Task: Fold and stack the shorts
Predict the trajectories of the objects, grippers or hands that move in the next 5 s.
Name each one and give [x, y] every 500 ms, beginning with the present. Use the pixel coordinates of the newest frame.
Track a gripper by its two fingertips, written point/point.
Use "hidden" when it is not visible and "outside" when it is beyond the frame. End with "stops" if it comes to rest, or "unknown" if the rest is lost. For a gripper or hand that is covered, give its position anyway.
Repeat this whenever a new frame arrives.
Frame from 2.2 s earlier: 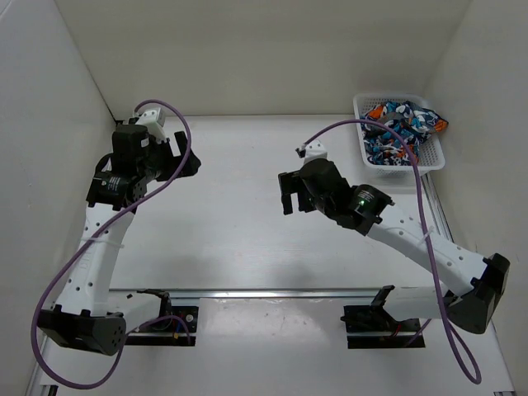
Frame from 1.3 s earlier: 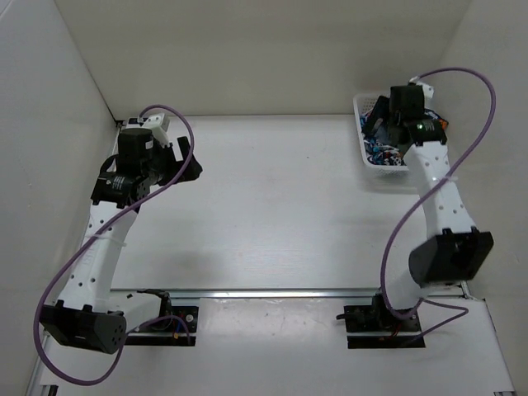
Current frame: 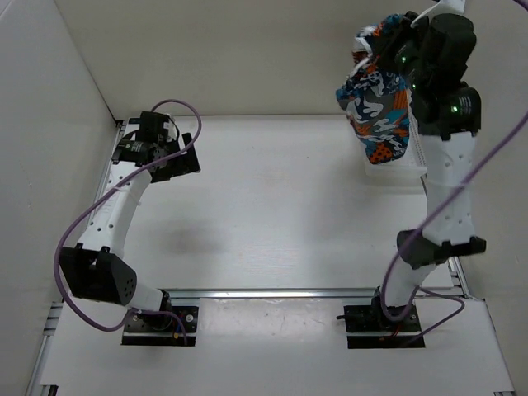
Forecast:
patterned shorts: [379, 97] [294, 195] [279, 206] [279, 206] [265, 194] [244, 177] [268, 194] [268, 194] [262, 175] [266, 165] [269, 172]
robot's left gripper: [169, 177]/[196, 169] [143, 165]/[171, 153] [186, 198]/[211, 189] [233, 230]/[255, 225] [224, 185]/[224, 185] [310, 160]/[333, 168] [216, 157]/[223, 156] [217, 204]/[238, 199] [226, 193]/[226, 193] [177, 126]/[182, 123] [192, 197]/[192, 197]
robot's right gripper: [376, 41]/[376, 41] [261, 148]/[289, 146] [310, 192]/[321, 192] [294, 221]/[313, 221] [336, 198]/[355, 203] [361, 194]/[379, 203] [340, 216]/[363, 227] [321, 213]/[340, 227] [315, 203]/[315, 203] [331, 142]/[333, 143] [355, 216]/[355, 216]

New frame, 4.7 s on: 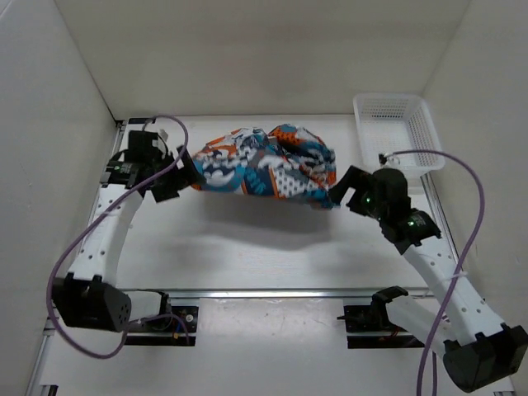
patterned shorts: [269, 165] [269, 176] [269, 186] [269, 182] [268, 157] [279, 184] [283, 198] [283, 198] [283, 192] [283, 188] [283, 187]
robot's left gripper: [180, 193]/[203, 181] [190, 192]/[197, 188] [187, 225]/[204, 215] [197, 218]/[197, 218] [183, 164]/[183, 164] [174, 214]/[192, 199] [186, 223]/[205, 210] [194, 232]/[208, 224] [206, 221]/[208, 220] [204, 213]/[213, 210] [206, 217]/[212, 216]
robot's right gripper: [331, 190]/[355, 200] [344, 219]/[345, 219] [324, 227]/[339, 237] [320, 215]/[326, 218] [325, 154]/[325, 154] [353, 203]/[364, 209] [351, 222]/[353, 223] [336, 236]/[346, 245] [341, 229]/[341, 229] [345, 223]/[345, 223] [345, 224]/[345, 224]

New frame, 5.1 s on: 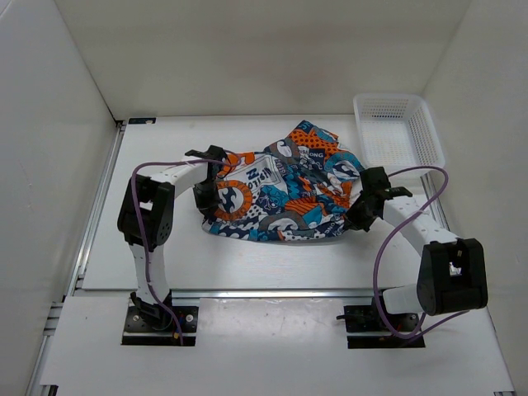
patterned shorts: [283, 187] [283, 187] [284, 155] [280, 172] [278, 187] [279, 187] [281, 168] [277, 175] [268, 207] [262, 224] [262, 214]
robot's left gripper: [208, 217]/[209, 217] [210, 209]/[210, 209] [189, 115]/[189, 115] [196, 209]/[201, 206] [190, 233]/[212, 220] [204, 220]/[204, 220] [204, 209]/[204, 209] [157, 95]/[157, 95] [109, 142]/[109, 142] [163, 120]/[163, 120] [195, 140]/[195, 140]
robot's right gripper: [346, 226]/[346, 226] [347, 224]/[347, 224] [359, 144]/[359, 144] [355, 224]/[361, 229] [335, 228]/[350, 242] [326, 227]/[339, 241] [330, 215]/[330, 215] [369, 112]/[369, 112] [413, 161]/[413, 161] [368, 149]/[368, 149] [327, 150]/[327, 150]

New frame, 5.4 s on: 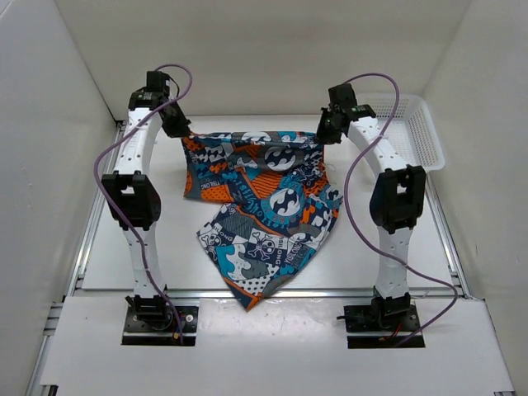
patterned shorts: [262, 207] [267, 217] [273, 228] [280, 240] [279, 241] [254, 214] [252, 209] [252, 209] [257, 208] [273, 206] [271, 205]
robot's left gripper: [187, 134]/[187, 134] [214, 183]/[214, 183] [244, 271]/[265, 271] [212, 238]/[237, 230] [216, 232]/[228, 228] [206, 178]/[208, 177] [167, 175]/[186, 165] [180, 220]/[183, 217] [191, 216]/[191, 216] [220, 215]/[220, 215] [228, 215]/[228, 215]
robot's right gripper: [318, 142]/[318, 142] [339, 167]/[339, 167] [361, 200]/[371, 204] [355, 210]/[377, 219] [344, 217]/[355, 223] [319, 218]/[338, 228] [334, 184]/[359, 196] [325, 210]/[348, 218] [330, 212]/[330, 212] [352, 197]/[352, 197] [310, 161]/[310, 161]

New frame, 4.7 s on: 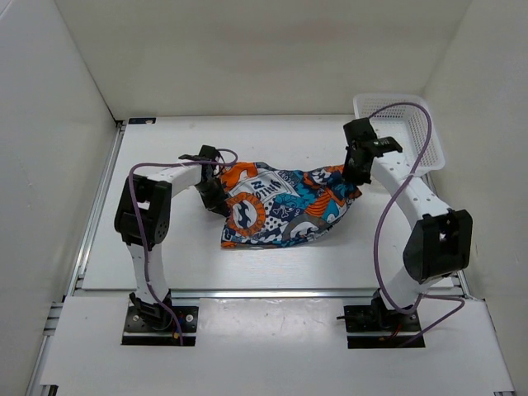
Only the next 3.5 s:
patterned shorts: [280, 205] [267, 205] [261, 208] stops
robot's left gripper: [227, 215]/[227, 215] [228, 215]/[228, 215] [229, 215]/[229, 215] [191, 194]/[202, 186] [237, 197]/[239, 196] [233, 212]/[235, 211] [239, 179]/[241, 178] [229, 180]/[236, 178]
robot's right gripper: [350, 184]/[350, 184] [280, 167]/[280, 167] [249, 183]/[249, 183] [227, 182]/[241, 180] [276, 202]/[276, 202] [276, 223]/[276, 223] [273, 169]/[273, 169] [283, 171]/[283, 171]

